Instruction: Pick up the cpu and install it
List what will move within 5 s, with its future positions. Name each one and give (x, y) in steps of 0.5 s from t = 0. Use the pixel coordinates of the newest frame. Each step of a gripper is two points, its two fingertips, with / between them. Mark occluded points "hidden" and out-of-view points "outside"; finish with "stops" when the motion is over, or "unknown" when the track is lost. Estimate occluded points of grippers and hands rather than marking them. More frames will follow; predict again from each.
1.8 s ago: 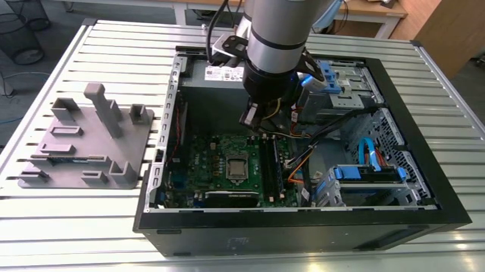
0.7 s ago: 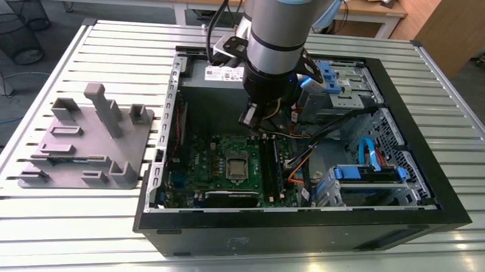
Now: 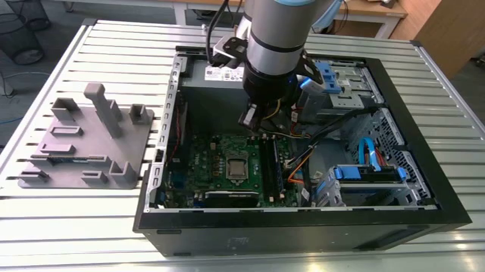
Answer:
gripper: (255, 131)/(255, 131) (256, 133)/(255, 134) (256, 138)/(256, 138) (256, 142)/(256, 142) (256, 142)/(256, 142) (256, 143)/(256, 143) (256, 144)/(256, 145) (254, 146)/(254, 146) (254, 148)/(253, 148) (254, 151)/(254, 151) (254, 153)/(254, 153)

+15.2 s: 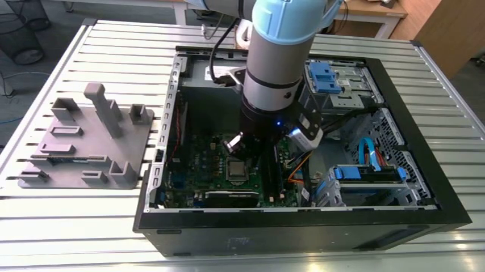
gripper: (255, 167)/(255, 167) (255, 168)/(255, 168) (255, 170)/(255, 170) (255, 172)/(255, 172) (255, 174)/(255, 174) stops

